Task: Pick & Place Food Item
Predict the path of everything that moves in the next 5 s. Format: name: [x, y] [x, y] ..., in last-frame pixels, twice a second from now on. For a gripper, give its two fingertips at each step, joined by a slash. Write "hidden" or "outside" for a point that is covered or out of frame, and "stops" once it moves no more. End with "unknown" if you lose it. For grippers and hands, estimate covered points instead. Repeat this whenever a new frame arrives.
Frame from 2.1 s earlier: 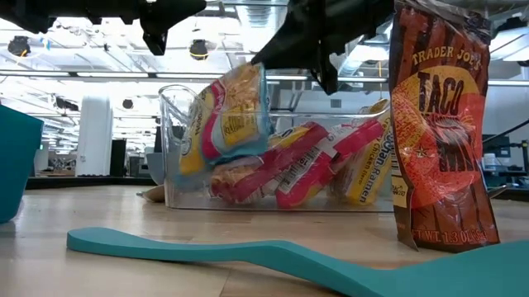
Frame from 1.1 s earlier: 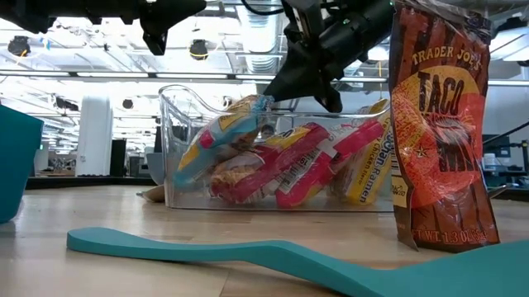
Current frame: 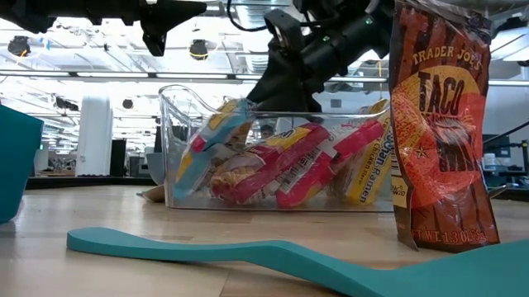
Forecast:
robot's left gripper: [206, 5]/outside [206, 5]/outside [206, 6]/outside [206, 6]/outside [206, 6]/outside [206, 6]/outside outside outside outside outside outside
robot's right gripper: [247, 106]/[253, 116] [262, 92]/[268, 103] [264, 86]/[266, 91] [253, 108]/[253, 109] [251, 107]/[252, 107] [264, 62]/[264, 62] [299, 42]/[299, 42] [305, 32]/[305, 32] [282, 31]/[282, 31] [267, 52]/[267, 52] [226, 31]/[226, 31]

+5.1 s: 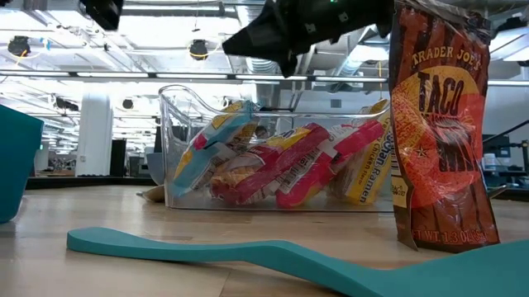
robot's left gripper: outside outside [178, 7]/outside [180, 10]/outside [196, 34]/[196, 21] stops
robot's right gripper: [226, 48]/[226, 48] [244, 81]/[244, 81] [272, 91]/[272, 91] [320, 96]/[320, 96] [330, 115]/[330, 115] [327, 114]/[332, 118] [315, 116]/[327, 126] [310, 136]/[322, 143] [294, 147]/[306, 151] [287, 163]/[300, 165] [287, 159]/[299, 161]

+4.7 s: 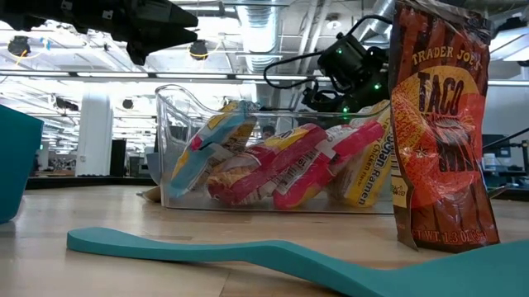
robot's right gripper: [288, 159]/[301, 161] [286, 158]/[297, 161] [286, 157]/[297, 160] [284, 156]/[297, 158] [276, 165]/[289, 168] [277, 171]/[290, 173] [274, 167]/[287, 168] [274, 166]/[287, 168] [273, 164]/[286, 167] [267, 177]/[282, 178] [268, 175]/[282, 177]

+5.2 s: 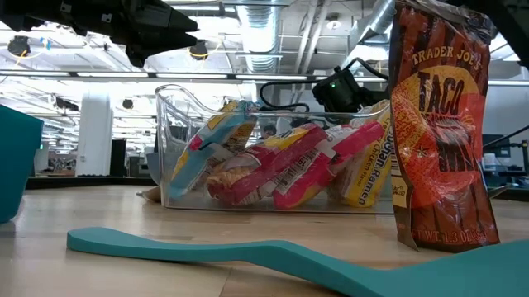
glass spice jar: hidden hidden hidden hidden hidden [294, 77] [293, 67] [292, 56] [292, 49] [292, 49] [295, 53]
robot's left gripper: [196, 40]/[196, 28] [196, 40]/[196, 27] [196, 40]/[196, 27] [196, 40]/[196, 27] [196, 41]/[196, 29] [196, 41]/[196, 29] [196, 39]/[195, 26] [198, 27]/[193, 7] [202, 14]/outside [203, 16]/outside [241, 35]/[245, 2]
robot's right gripper: [268, 175]/[282, 177] [269, 175]/[282, 177] [269, 175]/[282, 177] [270, 174]/[283, 176] [278, 135]/[289, 139] [278, 86]/[287, 97] [276, 64]/[281, 82] [275, 57]/[279, 78] [275, 57]/[279, 77] [275, 58]/[279, 78] [278, 63]/[282, 83]

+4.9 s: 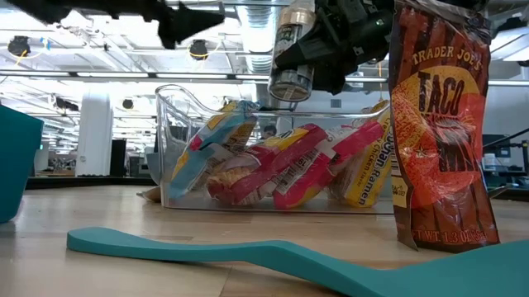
robot's left gripper: [226, 20]/outside [263, 38]/[269, 5] [269, 42]/[276, 8] [288, 53]/[296, 17] [300, 53]/[312, 18] [306, 57]/[318, 20] [312, 59]/[325, 22] [313, 57]/[324, 28] stops

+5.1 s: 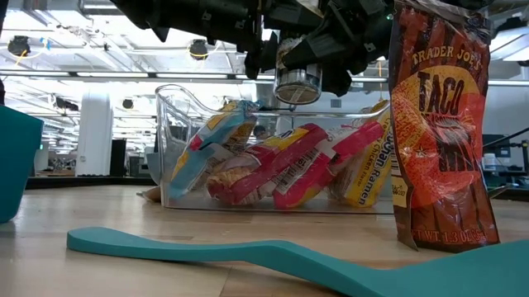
glass spice jar: [300, 52] [301, 52] [299, 54] [290, 49] [264, 32] [224, 14] [172, 6] [117, 5] [64, 4] [11, 4] hidden
robot's left gripper: [314, 56]/[323, 29] [314, 56]/[323, 29] [313, 57]/[323, 30] [306, 57]/[315, 32] [280, 34]/[287, 8] [245, 13]/outside [198, 9]/outside outside outside [37, 7]/outside outside
robot's right gripper: [284, 63]/[286, 85] [284, 63]/[286, 85] [285, 63]/[286, 88] [286, 74]/[288, 99] [288, 76]/[289, 99] [288, 77]/[289, 98] [284, 72]/[286, 93] [283, 69]/[285, 90] [279, 64]/[282, 86] [277, 67]/[282, 89] [276, 73]/[283, 95]

